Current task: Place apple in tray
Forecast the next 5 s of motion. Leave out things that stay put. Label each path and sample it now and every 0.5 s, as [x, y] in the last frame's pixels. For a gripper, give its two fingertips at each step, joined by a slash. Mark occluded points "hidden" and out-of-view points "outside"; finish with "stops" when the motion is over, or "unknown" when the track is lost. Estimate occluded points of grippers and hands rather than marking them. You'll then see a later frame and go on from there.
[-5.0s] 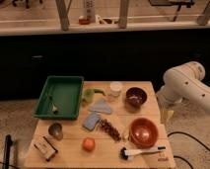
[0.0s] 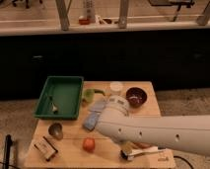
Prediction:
robot's right gripper: [128, 153]/[111, 129] [125, 158]/[108, 134] [121, 160]/[104, 136] [117, 161]/[100, 137] [113, 162]/[96, 138] [109, 161]/[92, 138] [103, 161]/[87, 138] [100, 160]/[85, 138] [101, 158]/[86, 137] [99, 159]/[84, 138] [99, 159]/[85, 138]

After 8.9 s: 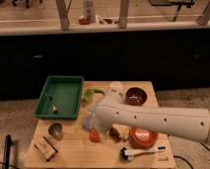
red-yellow apple: [96, 135] [95, 132] [94, 130] [93, 127] [103, 139] [113, 152] [112, 150] stops
robot's right gripper: [96, 133]/[95, 132] [94, 129]/[93, 127] [98, 135]/[89, 121] [101, 137]/[88, 118] [96, 127]/[91, 119] [100, 131]/[94, 121] [101, 131]/[90, 115] [105, 138]/[89, 118] [111, 148]/[95, 127] [115, 155]/[102, 133] [117, 159]/[104, 138]

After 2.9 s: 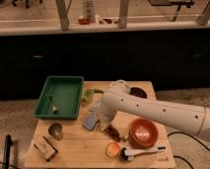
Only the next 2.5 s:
red-yellow apple: [113, 150] [112, 151] [112, 151] [112, 151] [112, 151] [109, 146]
robot's right gripper: [103, 132]/[93, 117] [103, 136]/[88, 116] [110, 146]/[94, 125] [114, 153]/[100, 131] [117, 159]/[104, 137] [113, 153]/[106, 142]

